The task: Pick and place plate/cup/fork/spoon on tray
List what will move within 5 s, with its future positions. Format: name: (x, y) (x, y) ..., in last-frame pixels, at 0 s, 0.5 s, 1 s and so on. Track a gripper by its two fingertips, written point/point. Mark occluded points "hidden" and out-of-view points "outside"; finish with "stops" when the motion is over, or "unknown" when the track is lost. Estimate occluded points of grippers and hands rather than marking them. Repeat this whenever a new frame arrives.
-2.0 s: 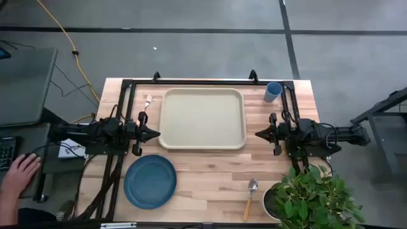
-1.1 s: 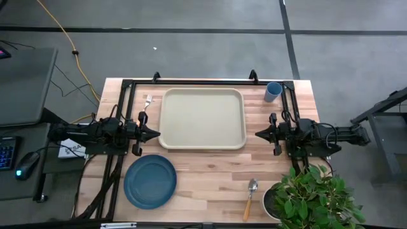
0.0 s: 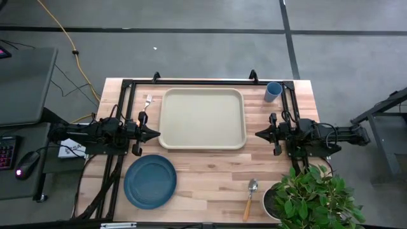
robot's right gripper: (255, 134)/(255, 134) (255, 134)/(255, 134) (255, 134)/(255, 134) (255, 134)/(255, 134) (255, 134)/(255, 134) (265, 120)/(265, 120) (262, 93)/(266, 90) (262, 94)/(271, 90) (265, 94)/(273, 91) (266, 93)/(274, 90) (268, 92)/(268, 92)

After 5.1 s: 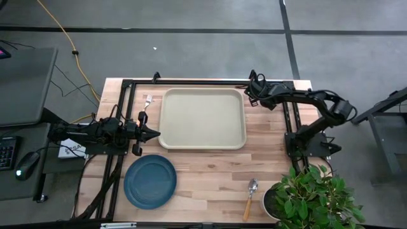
blue cup: (272, 92) (268, 92) hidden (233, 101) stops
robot's right gripper: (267, 93)/(268, 93) (256, 94)/(257, 94) (231, 102)/(231, 102) (227, 104)/(227, 104) (226, 102)/(226, 102) (226, 102)/(226, 102) (225, 103)/(227, 100) (224, 97)/(229, 91) (231, 112)/(235, 104) (236, 123)/(237, 114) (235, 124)/(236, 116)

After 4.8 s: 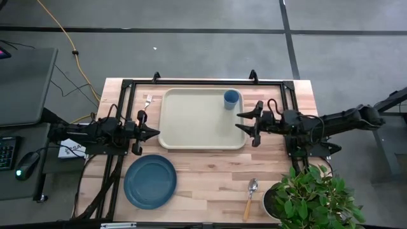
blue plate: (150, 182) (150, 182) (150, 182) (150, 182) (150, 181) (151, 181) (155, 185) (166, 179) (195, 132) (199, 120) (198, 120)
robot's left gripper: (160, 133)/(160, 133) (160, 128)/(159, 132) (170, 140)/(168, 151) (175, 157)/(171, 167) (169, 158)/(165, 168) (170, 159)/(167, 166) (168, 163)/(168, 163) (171, 157)/(171, 157) (186, 104)/(186, 104) (187, 99)/(187, 99) (184, 101)/(184, 101)

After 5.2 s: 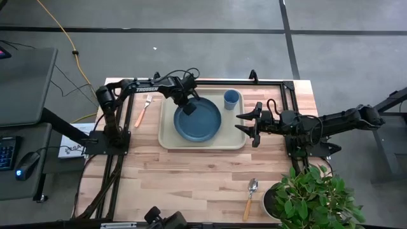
robot's left gripper: (184, 104)/(184, 104) (181, 102)/(182, 103) (178, 94)/(182, 99) (154, 83)/(160, 86) (144, 103)/(149, 106) (142, 108)/(146, 110) (144, 107)/(148, 109) (145, 104)/(149, 106) (147, 107)/(151, 109) (148, 103)/(152, 105) (136, 104)/(139, 106)

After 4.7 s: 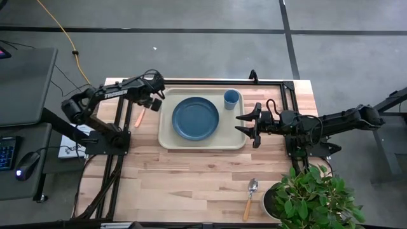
fork with wooden handle: (143, 111) (143, 111) (145, 112) (147, 113) (148, 114) (148, 114) (148, 114) (148, 112) (149, 109) (171, 113) (172, 116)
robot's left gripper: (140, 102)/(145, 104) (137, 107)/(139, 109) (140, 112)/(140, 112) (142, 115)/(142, 115) (140, 107)/(140, 107) (142, 106)/(147, 109) (143, 113)/(150, 116) (148, 115)/(149, 116) (150, 108)/(150, 108) (172, 109)/(173, 109) (177, 116)/(177, 116)

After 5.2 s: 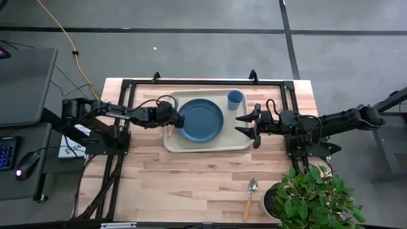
robot's left gripper: (174, 116)/(174, 116) (171, 115)/(172, 115) (169, 115)/(172, 115) (169, 112)/(176, 114) (172, 103)/(178, 105) (180, 125)/(181, 134) (176, 132)/(176, 142) stops
robot's right gripper: (235, 127)/(235, 119) (235, 128)/(235, 119) (235, 128)/(235, 120) (235, 128)/(235, 120) (235, 128)/(235, 120) (235, 128)/(235, 120) (235, 128)/(235, 120) (243, 153)/(246, 147) (256, 175)/(258, 169) (256, 178)/(258, 172) (255, 181)/(258, 176)

